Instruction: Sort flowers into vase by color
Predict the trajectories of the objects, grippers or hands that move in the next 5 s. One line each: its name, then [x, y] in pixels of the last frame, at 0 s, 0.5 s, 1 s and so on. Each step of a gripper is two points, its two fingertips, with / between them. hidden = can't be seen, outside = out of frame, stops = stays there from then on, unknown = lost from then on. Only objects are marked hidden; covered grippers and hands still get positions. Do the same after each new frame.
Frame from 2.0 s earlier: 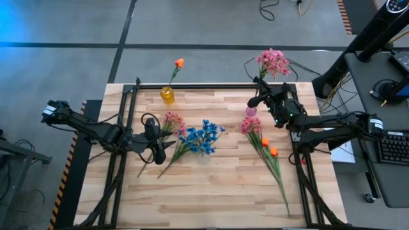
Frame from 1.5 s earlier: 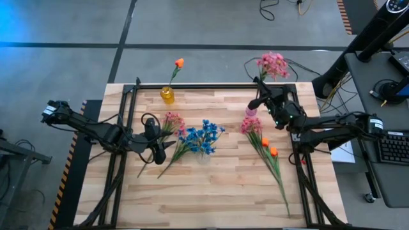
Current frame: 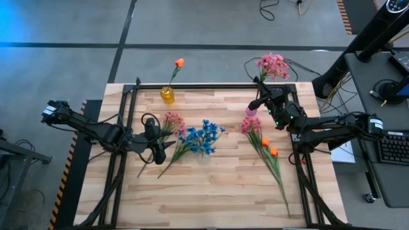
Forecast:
pink flower bunch: [268, 76] [268, 76] [267, 79] [265, 83] [260, 85] [251, 85] [245, 82] stops
robot's left gripper: [173, 134]/[176, 141] [173, 134]/[176, 141] [173, 134]/[176, 141] [173, 134]/[176, 141] [173, 134]/[176, 141] [173, 134]/[175, 142] [173, 135]/[175, 142] [173, 142]/[176, 149] [173, 156]/[175, 162] [172, 162]/[175, 168] [173, 163]/[176, 169]
robot's right gripper: [260, 81]/[260, 81] [260, 81]/[260, 81] [259, 81]/[261, 80] [257, 82]/[262, 80] [255, 84]/[262, 81] [253, 88]/[261, 84] [252, 91]/[259, 87] [248, 97]/[256, 92] [250, 105]/[257, 100] [247, 117]/[253, 112] [250, 131]/[256, 126]

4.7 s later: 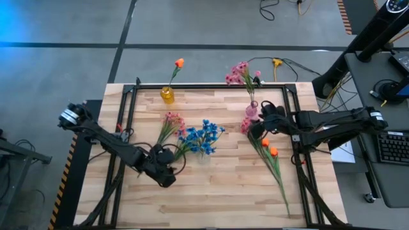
orange tulip: [279, 172] [279, 172] [279, 172] [279, 172] [279, 172] [279, 172] [279, 172] [281, 172] [281, 171] [278, 169] [260, 174]
pink flower bunch: [256, 139] [256, 139] [256, 139] [256, 139] [256, 139] [256, 139] [253, 141] [246, 146] stops
robot's left gripper: [173, 162]/[176, 169] [172, 163]/[175, 170] [172, 161]/[174, 169] [170, 151]/[172, 159] [170, 147]/[172, 155] [171, 147]/[173, 155] [171, 147]/[173, 154] [171, 147]/[174, 155] [171, 147]/[174, 155] [176, 151]/[179, 159] [184, 174]/[183, 184]
robot's right gripper: [251, 120]/[258, 115] [251, 141]/[257, 136] [259, 160]/[264, 155] [276, 162]/[283, 157] [275, 166]/[282, 161] [275, 166]/[279, 163] [276, 164]/[276, 164] [276, 163]/[276, 163] [274, 158]/[274, 158] [268, 156]/[268, 156] [253, 169]/[253, 169]

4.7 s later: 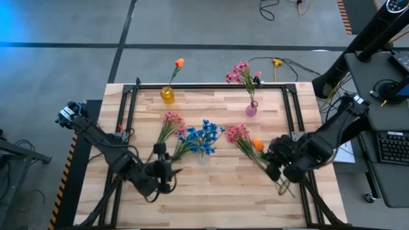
orange tulip: [274, 169] [250, 177] [237, 191] [218, 197] [212, 197] [210, 196] [208, 194] [188, 164] [171, 134] [164, 101] [162, 79]
robot's left gripper: [181, 160]/[182, 169] [186, 178]/[185, 189] [199, 183]/[199, 194] [206, 187]/[205, 200] [208, 187]/[208, 197] [208, 192]/[208, 192] [207, 189]/[207, 189] [195, 172]/[195, 172] [176, 132]/[176, 132] [172, 103]/[172, 103] [169, 87]/[169, 87]
robot's right gripper: [262, 157]/[262, 157] [247, 178]/[247, 178] [234, 191]/[234, 191] [215, 197]/[215, 197] [207, 198]/[207, 198] [206, 196]/[206, 195] [214, 194]/[212, 185] [225, 186]/[223, 177] [231, 179]/[229, 169] [233, 177]/[231, 168] [232, 174]/[231, 164]

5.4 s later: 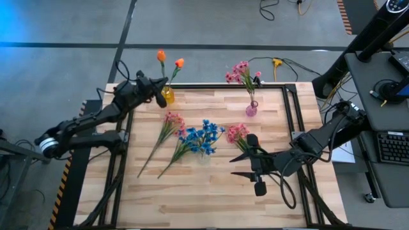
orange tulip: [163, 68] [162, 63] [162, 61] [162, 60] [161, 60] [161, 60] [161, 60] [161, 60] [165, 67] stops
robot's left gripper: [168, 79]/[168, 79] [168, 76]/[168, 76] [165, 73]/[165, 73] [168, 72]/[168, 73] [167, 72]/[167, 72] [165, 71]/[165, 71] [165, 72]/[165, 72] [165, 72]/[165, 72] [165, 72]/[166, 73] [163, 71]/[166, 74] [163, 80]/[166, 84]
robot's right gripper: [231, 173]/[230, 163] [230, 171]/[229, 162] [229, 168]/[228, 159] [227, 164]/[227, 155] stops

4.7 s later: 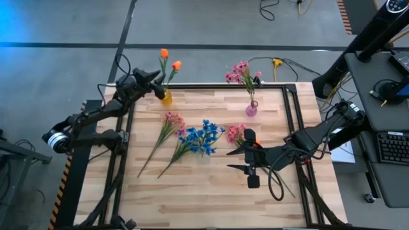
robot's left gripper: [161, 72]/[165, 75] [167, 88]/[169, 92] [172, 110]/[172, 116] [173, 127]/[174, 133] [173, 133]/[174, 139] [178, 130]/[179, 137] [178, 124]/[179, 130] stops
robot's right gripper: [228, 165]/[227, 156] [233, 161]/[233, 153] [246, 158]/[249, 151] [252, 161]/[255, 155] [255, 161]/[261, 154] [252, 162]/[258, 156] [248, 158]/[254, 151] [245, 156]/[251, 149] [245, 156]/[249, 151] [246, 154]/[248, 152] [246, 152]/[247, 151]

